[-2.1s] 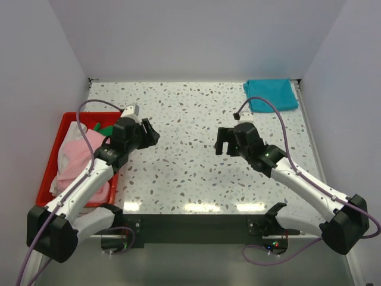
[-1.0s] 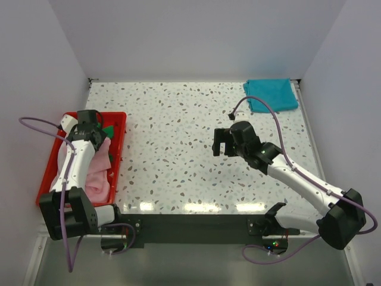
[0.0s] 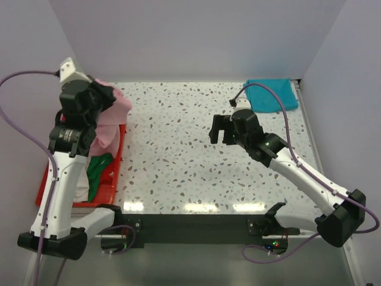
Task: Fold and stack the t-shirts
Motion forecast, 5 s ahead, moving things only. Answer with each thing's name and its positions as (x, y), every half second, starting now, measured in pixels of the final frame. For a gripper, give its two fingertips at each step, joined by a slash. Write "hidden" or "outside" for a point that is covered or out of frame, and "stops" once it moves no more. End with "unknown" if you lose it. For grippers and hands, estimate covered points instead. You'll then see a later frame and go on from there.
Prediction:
pink t-shirt: (106, 118) (196, 119) (204, 161) (204, 162) (204, 162) (204, 162) (204, 162) (204, 162) (204, 162) (204, 162) (201, 157)
robot's left gripper: (110, 88)/(110, 88) (179, 94)/(179, 94) (157, 138)/(168, 135) (156, 144)/(165, 141) (151, 147)/(160, 142) (149, 150)/(158, 146) (155, 147)/(156, 146) (157, 143)/(157, 143) (157, 142)/(157, 142) (156, 140)/(156, 140) (150, 127)/(150, 127)
robot's right gripper: (210, 133)/(231, 132) (221, 124)/(243, 124) (224, 150)/(246, 150) (232, 160)/(251, 163) (236, 162)/(256, 166) (240, 162)/(259, 167) (244, 170)/(259, 174) (248, 169)/(255, 172) (248, 172)/(258, 176) (252, 172)/(253, 172) (256, 152)/(256, 152)

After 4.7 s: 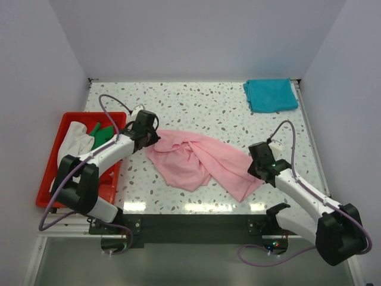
pink t-shirt: (204, 162) (199, 152) (194, 137) (192, 93) (193, 74) (197, 125) (193, 145) stops
robot's left gripper: (155, 138)/(155, 138) (140, 115)/(140, 115) (118, 89)/(118, 89) (141, 28)/(141, 28) (129, 42)/(129, 42) (141, 153)/(141, 153) (137, 163)/(137, 163) (139, 151)/(139, 151) (138, 145)/(146, 138) (136, 155)/(141, 150) (136, 163)/(142, 157)
robot's right gripper: (253, 170)/(253, 170) (265, 135)/(265, 135) (287, 100)/(287, 100) (257, 44)/(257, 44) (274, 57)/(274, 57) (257, 164)/(257, 164) (257, 170)/(257, 170) (256, 158)/(256, 158) (251, 151)/(260, 156) (244, 147)/(255, 151) (239, 153)/(249, 157)

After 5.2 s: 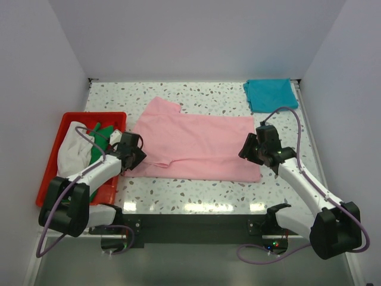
robot's left gripper: (136, 162)/(142, 156) (141, 155)/(142, 154) (145, 146)/(145, 146) (148, 141)/(148, 141) (150, 138)/(150, 138) (151, 136)/(151, 136) (148, 135)/(148, 135) (144, 121)/(153, 115) (147, 91)/(157, 88) (150, 101)/(158, 100) (151, 99)/(157, 98)
robot's right gripper: (240, 154)/(248, 157) (240, 154)/(248, 157) (240, 154)/(248, 157) (239, 151)/(248, 153) (239, 148)/(248, 150) (242, 146)/(250, 149) (247, 142)/(256, 145) (244, 130)/(255, 134) (239, 117)/(249, 120) (243, 115)/(253, 118) (247, 119)/(256, 122)

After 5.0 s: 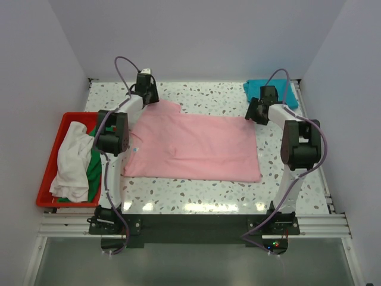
pink t-shirt: (192, 144) (192, 144) (193, 141) (193, 138) (193, 141) (193, 147) (194, 151) (194, 152) stops
robot's left gripper: (151, 99)/(157, 98) (155, 98)/(159, 97) (158, 94)/(158, 94) (158, 86)/(158, 86) (153, 93)/(153, 93) (146, 110)/(146, 110) (140, 124)/(140, 124) (133, 141)/(139, 136) (154, 122)/(157, 121) (164, 137)/(165, 137) (164, 149)/(164, 149)
robot's right gripper: (247, 119)/(257, 122) (247, 117)/(253, 119) (251, 116)/(251, 116) (253, 112)/(253, 112) (256, 119)/(256, 119) (258, 131)/(258, 131) (259, 140)/(259, 140) (256, 144)/(264, 149) (245, 140)/(253, 144) (245, 150)/(252, 153) (245, 151)/(253, 154)

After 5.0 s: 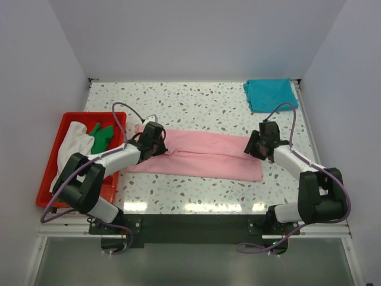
pink t-shirt: (195, 154) (195, 154) (196, 155) (196, 155) (196, 155) (196, 156) (197, 157) (196, 154) (199, 145) (201, 144) (197, 141)
robot's left gripper: (164, 148)/(164, 148) (168, 161)/(168, 161) (164, 130)/(165, 129) (166, 146)/(166, 146) (166, 155)/(166, 155) (169, 162)/(169, 162) (159, 153)/(160, 153) (164, 130)/(165, 130) (191, 106)/(203, 105) (174, 119)/(180, 117) (171, 123)/(176, 122)
robot's right gripper: (245, 151)/(253, 154) (245, 154)/(253, 157) (244, 151)/(251, 154) (243, 152)/(251, 155) (242, 152)/(250, 155) (242, 153)/(250, 155) (241, 148)/(249, 151) (229, 170)/(237, 172) (193, 162)/(208, 162) (217, 162)/(232, 162) (212, 175)/(227, 172)

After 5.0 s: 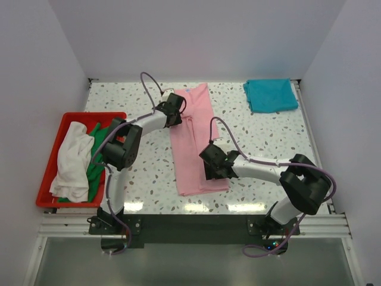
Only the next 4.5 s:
pink t-shirt: (197, 141) (193, 139) (193, 139) (193, 139) (193, 139) (193, 141) (191, 148) (190, 140) (190, 132) (189, 129)
robot's left gripper: (170, 122)/(176, 121) (161, 121)/(170, 120) (158, 161)/(166, 159) (164, 185)/(173, 184) (172, 188)/(179, 187) (180, 192)/(180, 192) (174, 201)/(174, 201) (171, 175)/(171, 175) (170, 148)/(170, 148) (169, 135)/(169, 135)
robot's right gripper: (211, 175)/(225, 172) (206, 171)/(221, 170) (215, 186)/(228, 185) (216, 188)/(227, 188) (217, 188)/(224, 188) (221, 190)/(221, 190) (222, 197)/(222, 197) (219, 168)/(219, 168) (214, 144)/(214, 144) (209, 131)/(209, 131)

